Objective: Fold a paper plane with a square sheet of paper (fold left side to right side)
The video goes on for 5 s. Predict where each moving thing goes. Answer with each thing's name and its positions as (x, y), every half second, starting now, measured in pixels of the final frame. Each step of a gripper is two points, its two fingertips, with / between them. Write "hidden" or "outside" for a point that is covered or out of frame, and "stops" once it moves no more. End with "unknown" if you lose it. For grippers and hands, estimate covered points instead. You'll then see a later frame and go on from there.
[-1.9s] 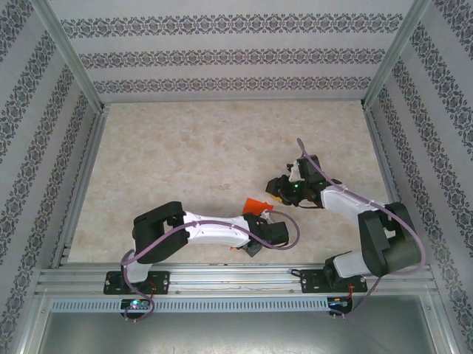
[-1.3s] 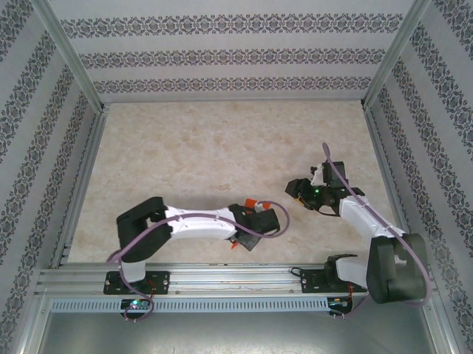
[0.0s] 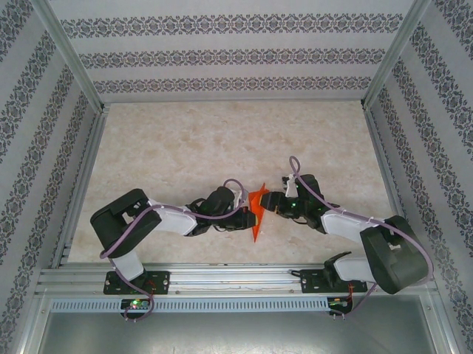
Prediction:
robot's left gripper: (257, 222)/(257, 222) (260, 223)/(260, 223) (260, 222)/(260, 222) (260, 222)/(260, 221) (257, 224)/(260, 223) (251, 216)/(257, 214) (252, 215)/(258, 212) (254, 214)/(256, 213) stops

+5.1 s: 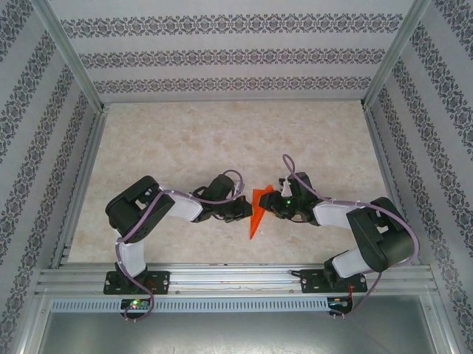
robot's left gripper: (253, 214)/(254, 214) (253, 215)/(254, 214) (253, 215)/(254, 215) (253, 215)/(254, 215) (253, 215)/(254, 215) (253, 215)/(253, 215) (253, 214)/(254, 214) (245, 207)/(248, 206) (256, 214)/(257, 214) (259, 222)/(259, 222) (258, 227)/(258, 227)

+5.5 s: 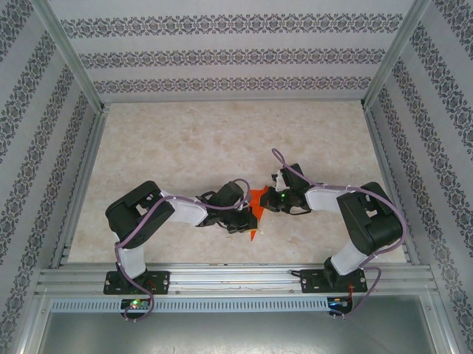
robot's right gripper: (260, 205)/(260, 205) (260, 200)/(260, 200) (257, 207)/(257, 207) (258, 208)/(258, 208) (261, 203)/(261, 203) (263, 198)/(263, 198) (267, 191)/(267, 191) (269, 187)/(269, 187) (276, 174)/(276, 174) (261, 202)/(261, 202) (257, 208)/(257, 208)

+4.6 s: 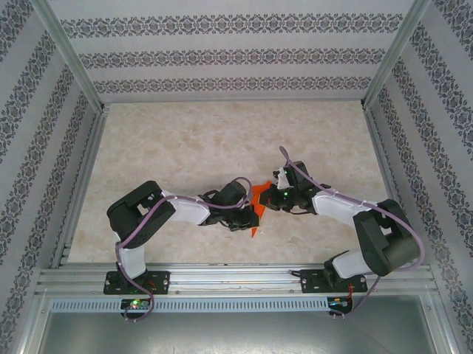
robot's left gripper: (258, 226)/(258, 226) (258, 226)/(258, 226) (258, 226)/(258, 226) (258, 222)/(259, 222) (257, 228)/(258, 227) (257, 232)/(257, 232) (256, 235)/(256, 235) (255, 236)/(255, 236) (255, 239)/(255, 239) (253, 235)/(253, 235) (258, 227)/(258, 227)
robot's right gripper: (259, 202)/(259, 202) (257, 209)/(257, 209) (256, 212)/(256, 212) stops

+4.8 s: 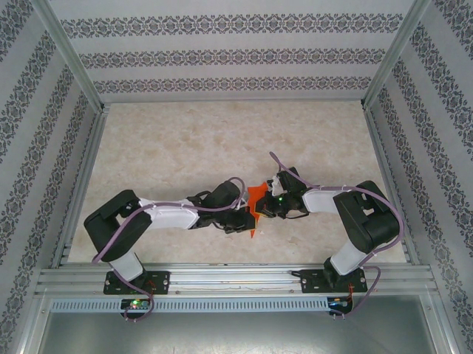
robot's left gripper: (255, 227)/(256, 227) (259, 223)/(259, 223) (259, 224)/(259, 224) (259, 225)/(259, 225) (257, 227)/(258, 227) (256, 230)/(256, 230) (256, 232)/(256, 232) (255, 234)/(255, 234) (254, 237)/(254, 237) (247, 241)/(247, 241) (248, 229)/(248, 229)

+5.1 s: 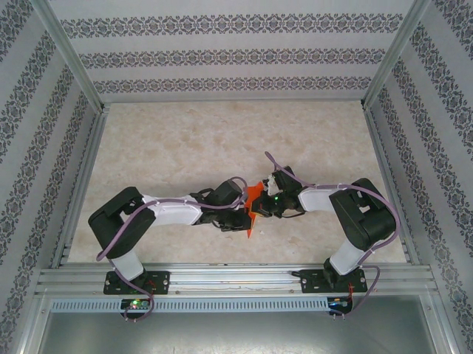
robot's right gripper: (251, 212)/(251, 212) (251, 211)/(251, 211) (255, 198)/(255, 198) (254, 205)/(254, 205) (254, 205)/(254, 205) (260, 196)/(260, 196) (266, 188)/(266, 188) (269, 183)/(269, 183) (258, 195)/(258, 195) (260, 190)/(260, 190) (263, 182)/(263, 182)

